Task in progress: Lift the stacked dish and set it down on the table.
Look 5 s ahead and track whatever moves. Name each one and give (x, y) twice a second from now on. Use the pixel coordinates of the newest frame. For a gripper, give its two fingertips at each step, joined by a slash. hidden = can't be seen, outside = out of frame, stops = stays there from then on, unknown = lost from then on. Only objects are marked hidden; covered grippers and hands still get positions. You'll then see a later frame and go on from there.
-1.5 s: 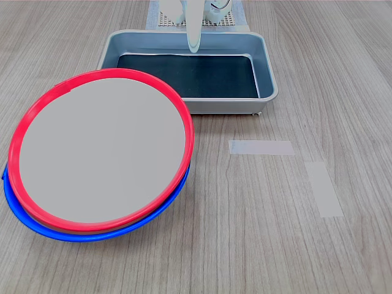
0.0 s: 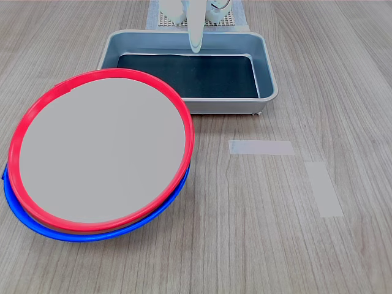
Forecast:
red-rimmed dish: (101, 151) (101, 151) (101, 151) (98, 146) (93, 139) (89, 133) (194, 134) (299, 140) (298, 155) (297, 170) (297, 170)
white robot gripper: (195, 48)/(196, 52) (157, 49)/(165, 52) (119, 49)/(134, 52) (110, 55)/(125, 55) (107, 63)/(121, 60) (105, 71)/(118, 64) (185, 72)/(184, 65) (264, 77)/(248, 70) (250, 98)/(233, 90) (236, 120)/(217, 111) (207, 67)/(200, 66)

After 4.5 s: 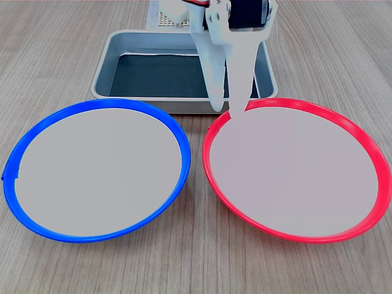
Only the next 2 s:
white robot gripper: (236, 120)/(217, 111) (207, 67)/(200, 66) (188, 40)/(189, 45) (186, 48)/(187, 52) (186, 48)/(187, 52)

